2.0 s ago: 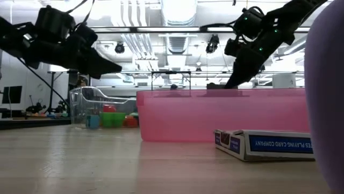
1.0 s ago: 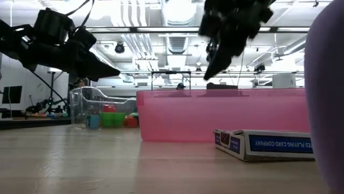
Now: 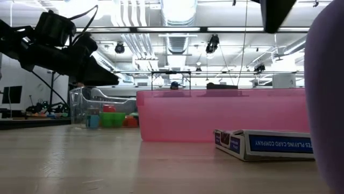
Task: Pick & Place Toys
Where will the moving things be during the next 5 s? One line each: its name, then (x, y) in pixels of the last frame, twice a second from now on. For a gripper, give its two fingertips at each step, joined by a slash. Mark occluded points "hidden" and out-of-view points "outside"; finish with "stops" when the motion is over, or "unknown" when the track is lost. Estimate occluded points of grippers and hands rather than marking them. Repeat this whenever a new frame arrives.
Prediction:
large purple foam die: (341, 100) (341, 100) (341, 100) (334, 99) (255, 99) (172, 103) (152, 110) stops
pink plastic bin: (223, 115) (223, 115) (223, 115) (223, 115) (225, 115) (229, 115) stops
blue and white playing card box: (274, 145) (274, 145) (274, 145) (273, 145) hidden (255, 138) stops
robot's left gripper: (119, 83)/(117, 79) (118, 85)/(117, 81) (117, 85)/(118, 83) (117, 87)/(117, 85) (116, 88)/(117, 85) (116, 88)/(117, 85) (116, 88)/(116, 86) (117, 88)/(114, 84) (117, 71)/(106, 65) (114, 48)/(100, 45) (140, 63)/(125, 71)
robot's right gripper: outside/(276, 27) outside outside outside (288, 53)/(231, 46) (125, 63)/(127, 49) outside outside outside/(188, 9) (227, 18)/(223, 27) (226, 15)/(223, 24)

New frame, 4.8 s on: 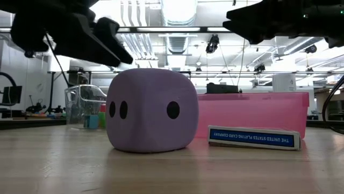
large purple foam die: (152, 110) (152, 110) (152, 110) (158, 110) (164, 110) (166, 110) (166, 110) (166, 110) (166, 110) (168, 110) (171, 110)
robot's left gripper: (131, 61)/(118, 64) (132, 54)/(110, 60) (132, 71)/(106, 85) (140, 84)/(122, 103) (133, 92)/(131, 93) (128, 79)/(128, 79) (129, 49)/(126, 50) (156, 40)/(135, 39) (168, 56)/(144, 58) (172, 77)/(149, 90) (173, 103)/(157, 124)

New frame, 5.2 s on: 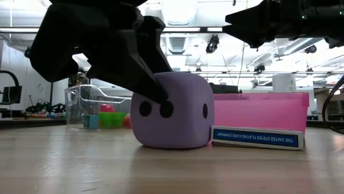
large purple foam die: (173, 110) (173, 109) (175, 94) (177, 79) (178, 73) (177, 101) (177, 112) stops
pink plastic bin: (230, 115) (230, 115) (228, 115) (225, 115) (223, 115) (221, 115) stops
robot's left gripper: (171, 104)/(160, 120) (170, 105)/(162, 118) (166, 81)/(160, 88) (166, 41)/(166, 41) (176, 50)/(176, 50) (172, 78)/(172, 78) (177, 19)/(175, 16) (136, 45)/(133, 43) (126, 46)/(124, 44) (127, 59)/(125, 58) (130, 65)/(128, 64)
robot's right gripper: (225, 19)/(222, 29) (225, 18)/(222, 28) (225, 19)/(222, 28) (225, 19)/(222, 29) (225, 19)/(222, 28) (225, 19)/(222, 29) (227, 16)/(222, 26) (232, 25)/(227, 32) (221, 44)/(223, 48) (207, 71)/(210, 72) (211, 95)/(214, 94)

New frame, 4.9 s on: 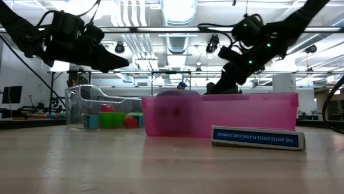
robot's right gripper: (210, 94)/(213, 93) (237, 103)/(239, 101) (254, 111)/(254, 110) (257, 129)/(253, 125) (248, 124)/(246, 121) (245, 121)/(245, 121) (237, 111)/(237, 111) (254, 115)/(254, 115) (260, 119)/(260, 119) (254, 123)/(254, 123) (249, 120)/(249, 120)

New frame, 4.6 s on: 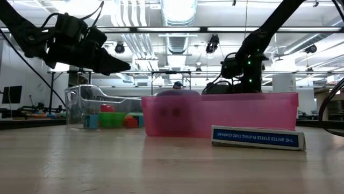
robot's right gripper: (251, 122)/(251, 122) (252, 122)/(252, 122) (243, 124)/(243, 124) (233, 121)/(233, 121) (228, 117)/(228, 117) (226, 114)/(227, 115) (226, 125)/(227, 125) (228, 133)/(227, 132) (230, 117)/(230, 117) (218, 95)/(220, 93) (192, 95)/(195, 94)

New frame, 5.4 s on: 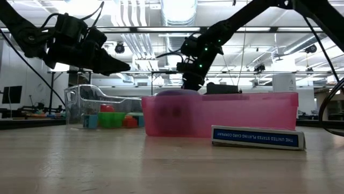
robot's right gripper: (182, 100)/(186, 99) (182, 79)/(183, 82) (170, 34)/(165, 46) (195, 18)/(187, 40) outside/(211, 40) (272, 85)/(237, 92) (259, 116)/(241, 109) (275, 142)/(255, 126) (273, 150)/(251, 135) (278, 132)/(257, 126) (238, 66)/(238, 66)

